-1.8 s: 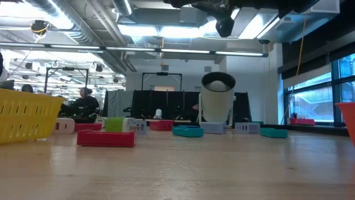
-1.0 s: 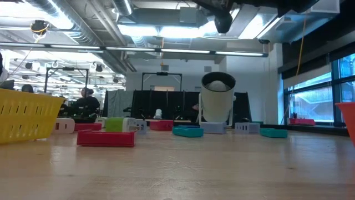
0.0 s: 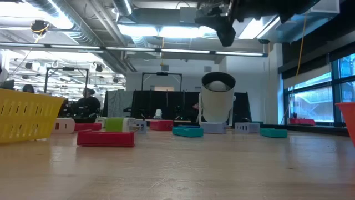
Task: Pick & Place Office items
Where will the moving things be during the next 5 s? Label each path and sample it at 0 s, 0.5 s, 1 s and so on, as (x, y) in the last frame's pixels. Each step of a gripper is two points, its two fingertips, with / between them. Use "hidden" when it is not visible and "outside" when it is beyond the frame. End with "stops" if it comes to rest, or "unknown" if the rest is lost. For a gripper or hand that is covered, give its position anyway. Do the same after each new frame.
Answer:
yellow plastic basket: (28, 116) (28, 116) (28, 116) (23, 116) (19, 116) (14, 116) (11, 116) (14, 116) (24, 116) (31, 116) (39, 116)
small whitish case: hidden (97, 8) (41, 21) (20, 88) hidden hidden hidden hidden hidden hidden hidden
robot's left gripper: outside (115, 19)/(115, 7) (66, 42)/(66, 31) (38, 102)/(34, 100) (36, 78)/(30, 68) outside outside outside (10, 121)/outside (46, 108)/(39, 109) (109, 27)/(109, 17)
robot's right gripper: outside/(195, 21) (199, 5)/(197, 26) (200, 3)/(197, 25) (204, 12)/(202, 34) (204, 15)/(202, 36) (206, 12)/(203, 34) (208, 7)/(204, 31) (207, 11)/(204, 34) (208, 18)/(206, 39) (208, 34)/(211, 51) (221, 33)/(227, 47)

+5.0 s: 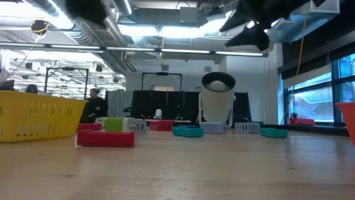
robot's left gripper: (109, 27)/(109, 17) (126, 10)/(132, 7) (127, 17)/(133, 17) (128, 13)/(134, 14) (128, 13)/(134, 14) (121, 16)/(128, 19) (116, 20)/(123, 23) (116, 21)/(123, 24) stops
robot's right gripper: (221, 33)/(227, 47) (252, 56)/(265, 62) (259, 88)/(273, 89) (261, 92)/(275, 91) (261, 92)/(274, 91) (260, 92)/(277, 93) (259, 110)/(279, 111) (258, 122)/(281, 124) (259, 136)/(281, 135) (260, 137)/(283, 137) (267, 138)/(290, 138)

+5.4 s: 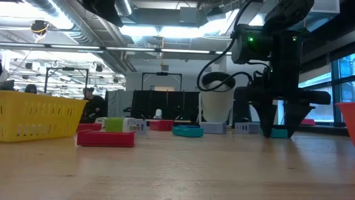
flat teal case: (273, 133) (275, 133) (272, 133) (270, 132) (268, 131) (257, 113) (239, 80) (228, 63) (218, 45) (211, 34) (207, 31)
robot's left gripper: (116, 23)/(122, 26) (117, 24)/(122, 27) (117, 24)/(122, 27) (117, 25)/(123, 27) (118, 25)/(124, 27) (135, 29)/(138, 21) (160, 33)/(163, 16) (182, 34)/(184, 14) (190, 18)/outside (198, 29)/(199, 6) (197, 39)/(199, 18)
robot's right gripper: (267, 137)/(287, 137) (268, 137)/(285, 137) (262, 136)/(283, 137) (261, 135)/(274, 135) (263, 135)/(274, 135) (249, 117)/(257, 116) (225, 68)/(232, 69) (220, 47)/(226, 50) (213, 39)/(219, 41) (209, 36)/(213, 38) (208, 32)/(212, 34)

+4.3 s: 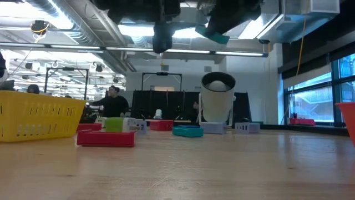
flat teal case: (212, 34) (209, 32) (205, 30) (202, 28) (201, 27) (200, 24) (172, 11) (119, 15) (76, 44) (48, 69) (31, 76)
robot's left gripper: (194, 24)/outside (197, 35)/(199, 14) (198, 33)/(200, 11) (199, 34)/(202, 11) (201, 29)/(202, 20) (201, 25)/(202, 18) (179, 12)/(179, 5) (121, 14)/(120, 9) (78, 52)/(77, 51) (48, 57)/(43, 53) (41, 78)/(36, 75)
robot's right gripper: (208, 35)/(213, 37) (207, 32)/(212, 34) (205, 31)/(210, 33) (198, 28)/(202, 31) (198, 28)/(202, 30) (194, 25)/(200, 28) (190, 9)/(199, 16) outside/(208, 1) outside outside/(231, 1) outside

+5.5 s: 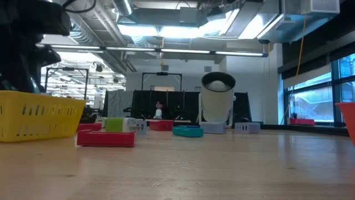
flat teal case: (19, 97) (29, 106) hidden hidden hidden hidden hidden hidden hidden hidden hidden
robot's left gripper: (37, 96)/(31, 95) (45, 101)/(38, 100) (48, 98)/(33, 96) (93, 68)/(80, 69) (124, 97)/(109, 101) (125, 102)/(109, 103) (126, 117)/(111, 121) (125, 128)/(109, 131) (129, 126)/(116, 128) (135, 124)/(124, 124) (130, 126)/(119, 126)
robot's right gripper: outside/(229, 3) outside/(229, 5) outside/(229, 5) outside/(228, 5) (226, 20)/(233, 22) (227, 22)/(234, 24) (227, 21)/(234, 23) (229, 25)/(236, 27) (233, 69)/(245, 68) (239, 56)/(248, 66) (232, 57)/(237, 68)

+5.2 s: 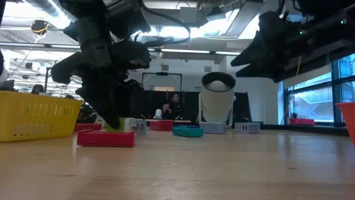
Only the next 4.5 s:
green and white charger: (120, 126) (122, 124) (177, 60) (189, 42) (200, 24) (199, 22) (197, 20) (200, 17) (215, 9) (243, 12)
robot's left gripper: (128, 127)/(116, 127) (129, 125)/(120, 124) (182, 63)/(176, 52) (200, 36)/(195, 21) (204, 30)/(197, 15) (202, 29)/(196, 13) (201, 27)/(194, 10) (202, 32)/(193, 10) (202, 32)/(194, 12) (200, 31)/(193, 16)
robot's right gripper: (230, 65)/(235, 75) (229, 66)/(233, 75) (229, 49)/(225, 48) (230, 29)/(223, 29) (209, 28)/(204, 27) (202, 24)/(197, 25) (202, 19)/(197, 20) (204, 16)/(198, 17) (219, 3)/(214, 6) (248, 14)/(241, 21)

